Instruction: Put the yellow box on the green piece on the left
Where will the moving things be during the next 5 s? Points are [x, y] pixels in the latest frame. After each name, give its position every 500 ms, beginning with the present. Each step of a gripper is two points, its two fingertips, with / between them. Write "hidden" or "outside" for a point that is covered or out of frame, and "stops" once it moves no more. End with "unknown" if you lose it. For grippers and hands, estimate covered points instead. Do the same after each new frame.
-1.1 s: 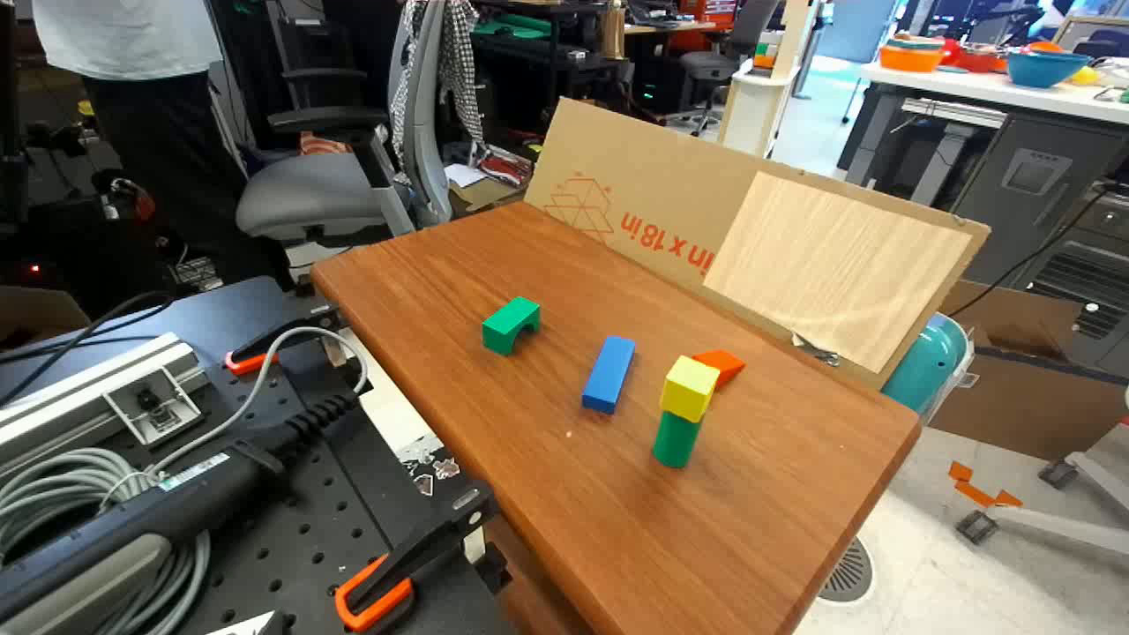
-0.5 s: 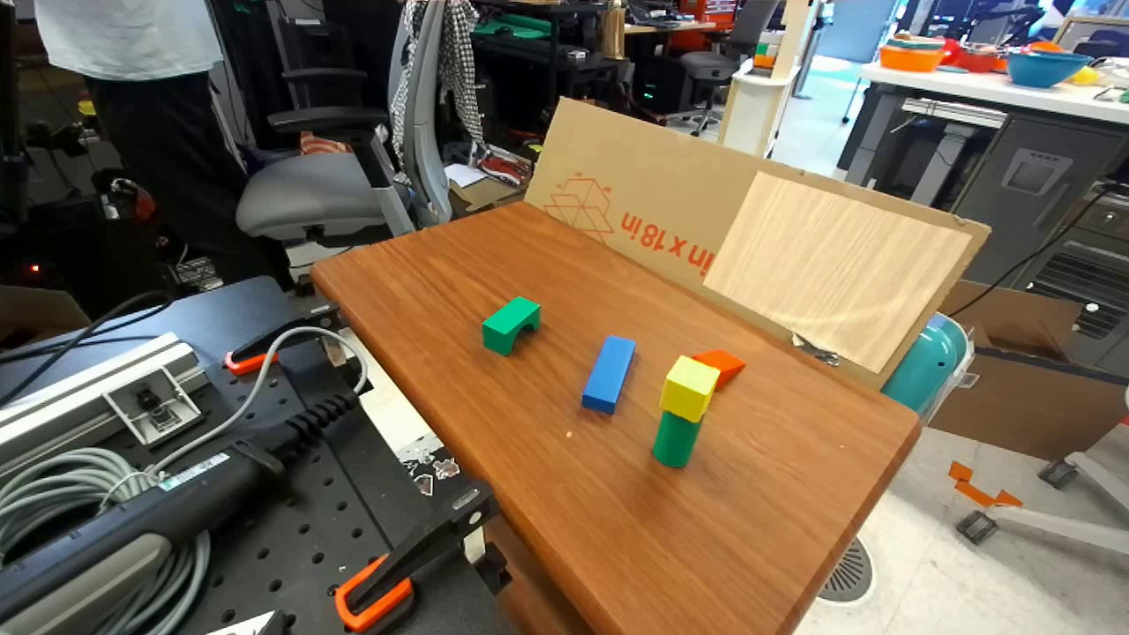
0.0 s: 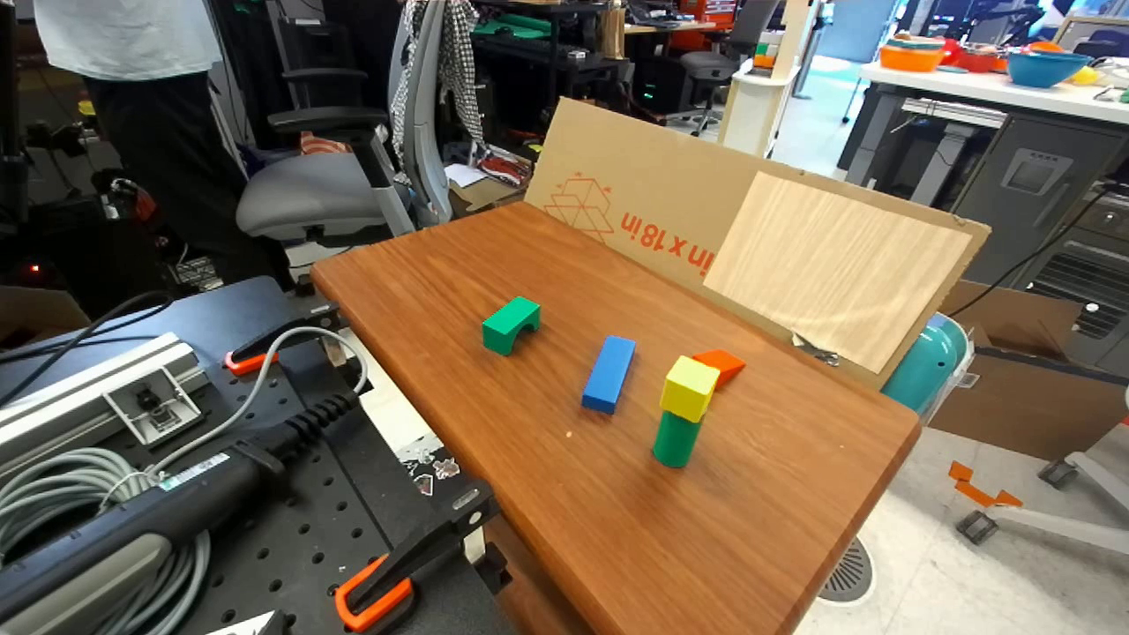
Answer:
gripper: outside outside [947, 174]/[625, 125] [854, 402]/[645, 313] [860, 467]/[686, 381] [823, 485]/[678, 406] [795, 464]/[668, 395] [765, 423]/[648, 359] [762, 438]/[647, 367] [755, 429]/[646, 362] [715, 420]/[657, 385]

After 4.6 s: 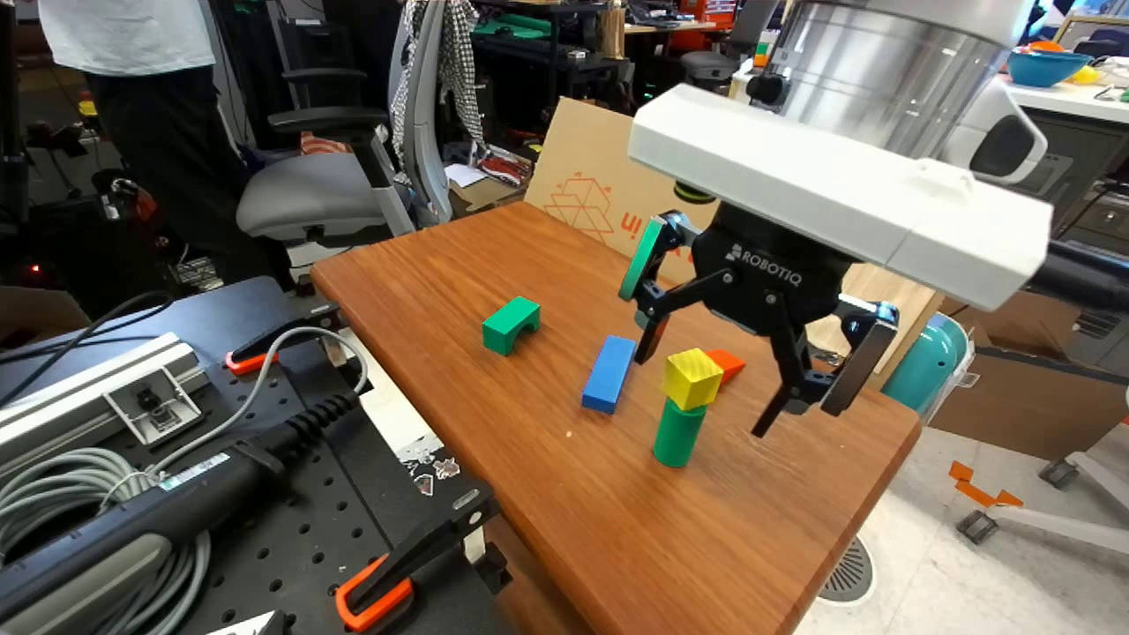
yellow cube: [692, 379] [700, 381] [693, 371] [627, 311] [541, 248] [513, 256] [496, 270] [508, 295] stops
gripper: [752, 428]/[645, 363] [707, 419]/[663, 391] [712, 414]/[671, 392] [632, 335]/[593, 317] [536, 267]/[501, 253] [497, 267]/[465, 256] [503, 293]/[473, 285] [516, 316]/[489, 307] [525, 326]/[481, 310] [548, 313]/[468, 287] [589, 272]/[476, 241]

